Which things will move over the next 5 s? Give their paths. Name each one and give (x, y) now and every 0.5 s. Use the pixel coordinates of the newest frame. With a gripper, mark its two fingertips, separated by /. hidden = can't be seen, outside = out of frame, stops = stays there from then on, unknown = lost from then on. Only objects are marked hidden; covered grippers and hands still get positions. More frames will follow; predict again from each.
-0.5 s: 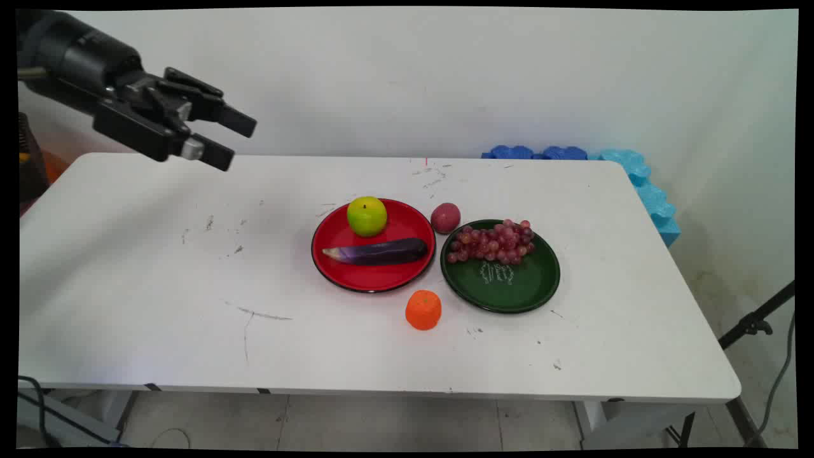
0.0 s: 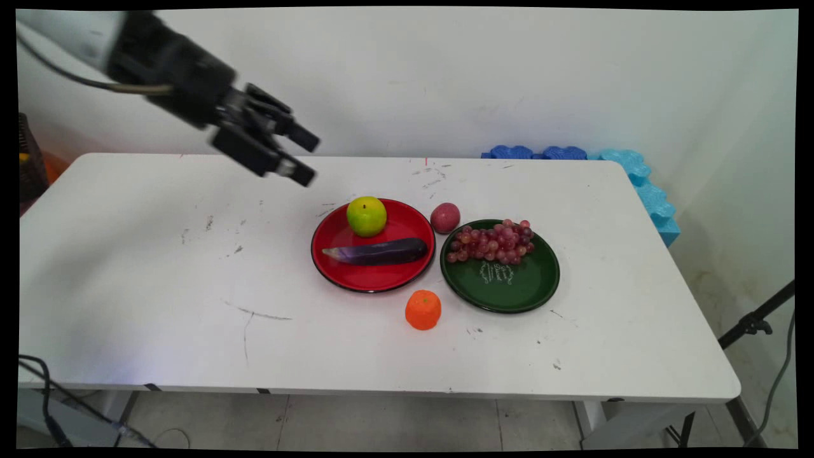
purple eggplant: (378, 253) (378, 253) (378, 253) (378, 253) (377, 254) (379, 249) (385, 235) (391, 220) (418, 246) (433, 279) (436, 310)
robot gripper: (312, 178)/(315, 144) (345, 206)/(346, 174) (378, 234)/(376, 204) (394, 257)/(388, 228) (394, 263)/(390, 241) (396, 255)/(393, 238) (402, 237)/(399, 221) (408, 219)/(405, 204) (440, 244)/(435, 229) (456, 279)/(450, 263) (456, 314)/(451, 296)

